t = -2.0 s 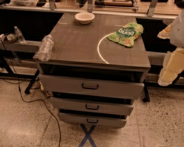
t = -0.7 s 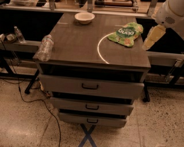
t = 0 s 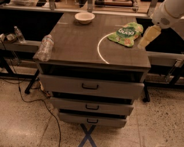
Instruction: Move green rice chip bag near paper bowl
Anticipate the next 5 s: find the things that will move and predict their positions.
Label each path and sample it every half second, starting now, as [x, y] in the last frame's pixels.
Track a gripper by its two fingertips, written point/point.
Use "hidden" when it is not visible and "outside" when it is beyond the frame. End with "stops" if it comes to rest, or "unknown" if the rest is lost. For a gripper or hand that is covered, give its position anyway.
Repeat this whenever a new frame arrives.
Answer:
green rice chip bag: [127, 34] [127, 34] [127, 34] [127, 34] [126, 33] [126, 33] [126, 32] [126, 32] [126, 32] [130, 27] [140, 11]
robot gripper: [139, 47]/[150, 17] [128, 41]/[141, 22] [124, 38]/[135, 25] [122, 36]/[132, 27] [122, 35]/[127, 30] [123, 35]/[126, 32] [123, 35]/[126, 32] [123, 35]/[126, 32] [123, 35]/[126, 32] [127, 29]/[130, 26] [140, 9]/[142, 7]

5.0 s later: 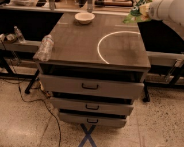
green rice chip bag: [140, 11] [136, 12] [129, 14] [117, 15] [108, 18] [105, 21] [102, 23] [100, 24] stops
robot gripper: [140, 9]/[142, 7] [136, 10]/[138, 8] [126, 13]/[129, 10] [116, 13]/[118, 11] [107, 16]/[110, 13] [105, 19]/[107, 17] [102, 21]/[105, 18] [98, 24]/[103, 19] [102, 20]/[109, 15] [111, 14]/[118, 10] [128, 3]/[135, 1]

